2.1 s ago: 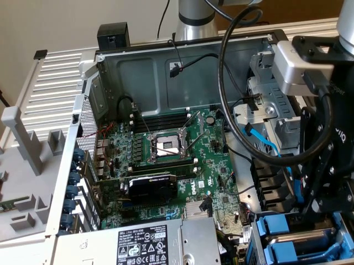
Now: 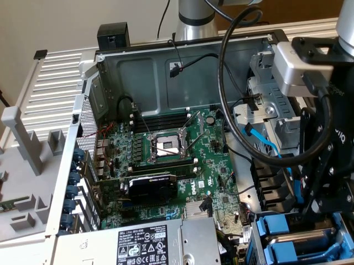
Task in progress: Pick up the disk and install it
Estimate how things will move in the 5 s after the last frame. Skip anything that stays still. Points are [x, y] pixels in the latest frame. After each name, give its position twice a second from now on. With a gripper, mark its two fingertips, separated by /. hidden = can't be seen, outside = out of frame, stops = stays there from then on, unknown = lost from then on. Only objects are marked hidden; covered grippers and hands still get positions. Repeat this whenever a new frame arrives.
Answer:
blue SATA cable: [297, 188] [297, 185] [297, 183] [297, 181] [297, 179] [297, 179] [297, 179] [297, 179] [299, 180] [301, 181] [301, 182]
black robot gripper: [311, 219]/[313, 224] [311, 217]/[314, 222] [312, 216]/[314, 221] [312, 215]/[314, 220] [313, 213]/[315, 218] [313, 210]/[316, 215] [314, 208]/[317, 213] [315, 205]/[318, 210] [317, 202]/[320, 207] [318, 199]/[321, 204] [320, 196]/[322, 200]

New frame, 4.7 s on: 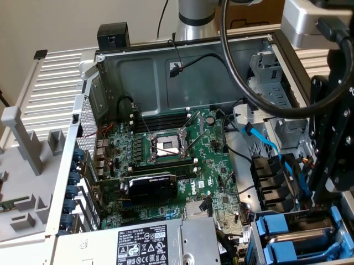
black robot gripper: [319, 198]/[322, 203] [320, 194]/[323, 199] [320, 189]/[323, 194] [320, 183]/[324, 187] [320, 180]/[323, 185] [319, 178]/[322, 183] [319, 178]/[321, 183] [318, 178]/[320, 183] [316, 178]/[319, 183] [315, 175]/[317, 180] [311, 169]/[318, 184]

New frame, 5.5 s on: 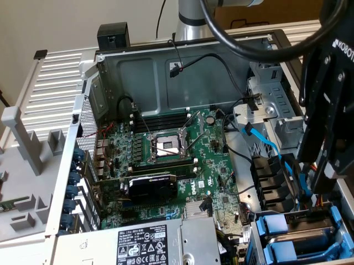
black robot gripper: [306, 161]/[321, 193] [304, 165]/[319, 198] [302, 169]/[318, 203] [301, 172]/[316, 207] [301, 174]/[316, 209] [301, 176]/[315, 212] [301, 177]/[315, 214] [301, 179]/[314, 216] [301, 181]/[314, 218] stops

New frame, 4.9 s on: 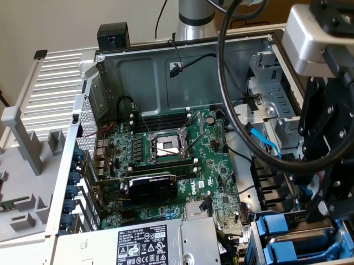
black robot gripper: [301, 183]/[314, 220] [301, 183]/[313, 221] [301, 184]/[313, 221] [300, 184]/[313, 221] [301, 184]/[313, 222] [302, 187]/[313, 223] [301, 186]/[314, 223] [300, 184]/[313, 220] [299, 182]/[313, 217] [298, 181]/[312, 214] [299, 184]/[309, 208]

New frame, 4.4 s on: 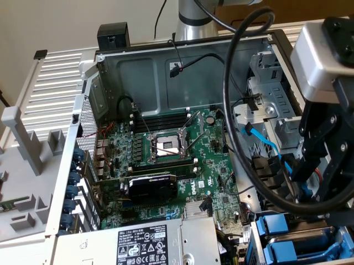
blue SATA cable: [303, 185] [303, 185] [302, 185] [302, 185] [301, 185] [300, 185] [299, 184] [297, 182] [296, 181] stops
black robot gripper: [298, 180]/[313, 215] [299, 183]/[310, 209] [298, 184]/[308, 207] [298, 184]/[308, 206] [298, 187]/[306, 204] [299, 190]/[304, 202] [299, 194]/[302, 200] stops

